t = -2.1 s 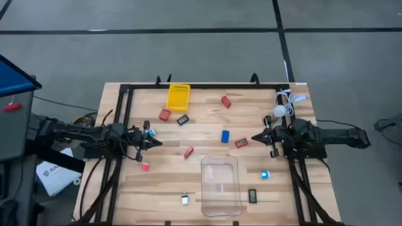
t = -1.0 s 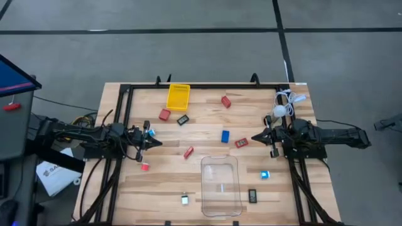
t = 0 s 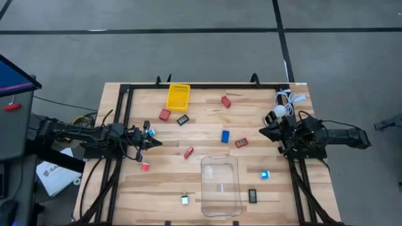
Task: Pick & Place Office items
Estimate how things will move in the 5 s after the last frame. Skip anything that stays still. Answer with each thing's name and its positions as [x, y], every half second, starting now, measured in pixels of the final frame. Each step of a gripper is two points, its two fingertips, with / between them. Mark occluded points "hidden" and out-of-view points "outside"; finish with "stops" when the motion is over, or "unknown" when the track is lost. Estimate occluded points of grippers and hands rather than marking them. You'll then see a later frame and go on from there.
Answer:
robot's left gripper: [163, 144]/[163, 144] [149, 138]/[149, 138] [162, 123]/[162, 123] [170, 146]/[170, 147] [178, 114]/[183, 121] [149, 101]/[156, 106] [151, 92]/[154, 99] [157, 104]/[160, 109] [149, 146]/[152, 149] [156, 139]/[159, 143] [148, 129]/[151, 138]
robot's right gripper: [258, 130]/[258, 130] [257, 131]/[257, 131] [257, 126]/[257, 126] [255, 130]/[255, 129] [253, 139]/[251, 129] [245, 138]/[247, 129] [244, 135]/[245, 125] [249, 134]/[251, 124] [252, 141]/[253, 132] stops

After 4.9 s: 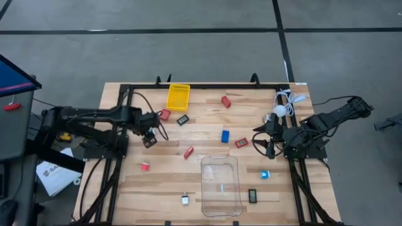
robot's left gripper: [147, 129]/[151, 137] [152, 129]/[155, 138] [149, 132]/[153, 140] [148, 130]/[153, 138] [151, 128]/[157, 135] [149, 130]/[156, 136] [151, 131]/[157, 137] [152, 133]/[157, 138] stops
robot's right gripper: [251, 140]/[253, 130] [252, 141]/[253, 131] [252, 143]/[253, 133] [253, 146]/[253, 136] [254, 149]/[254, 138] stops

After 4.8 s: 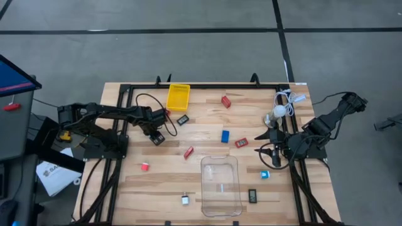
blue plug adapter: hidden hidden hidden hidden hidden [196, 149] [204, 160] [212, 162] [214, 165] [215, 169] hidden
robot's left gripper: [153, 134]/[156, 138] [158, 130]/[160, 133] [167, 128]/[169, 131] [186, 135]/[187, 140] [198, 143]/[198, 148] [198, 149]/[199, 154] [206, 160]/[206, 166] [215, 159]/[214, 165] [216, 164]/[216, 169] [214, 169]/[214, 175] [213, 173]/[213, 178]

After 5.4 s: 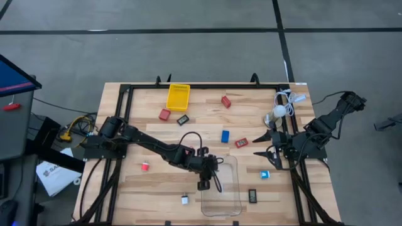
robot's left gripper: [214, 169]/[214, 175] [214, 170]/[214, 177] [217, 171]/[216, 178] [203, 154]/[204, 162] [179, 167]/[182, 175] [179, 194]/[180, 201] [189, 198]/[185, 203] [196, 200]/[188, 202] [193, 199]/[183, 203] [190, 203]/[181, 207] [191, 202]/[182, 206]

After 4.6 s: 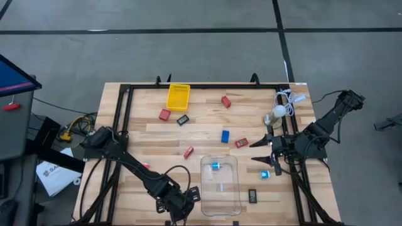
robot's left gripper: [191, 203]/[181, 206] [191, 201]/[182, 205] [191, 201]/[182, 204] [191, 200]/[183, 203] [191, 199]/[185, 202] [190, 198]/[185, 201] [191, 189]/[187, 193] [193, 181]/[191, 186] [206, 176]/[205, 182] [216, 168]/[215, 174] [218, 174]/[217, 180]

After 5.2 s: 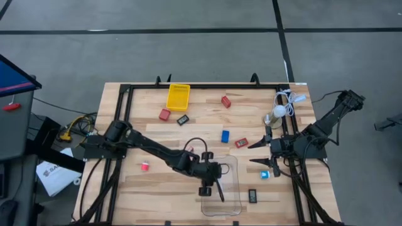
robot's left gripper: [217, 173]/[217, 179] [215, 171]/[215, 177] [214, 171]/[214, 178] [218, 168]/[218, 176] [176, 156]/[178, 162] [143, 167]/[149, 172] [138, 166]/[147, 169] [140, 166]/[148, 168] [149, 165]/[153, 167] [185, 175]/[186, 179] [207, 170]/[206, 176]
robot's right gripper: [250, 160]/[248, 148] [250, 160]/[248, 148] [250, 160]/[248, 149] [250, 160]/[248, 149] [251, 162]/[249, 151] [250, 161]/[248, 149] [250, 164]/[248, 152] stops

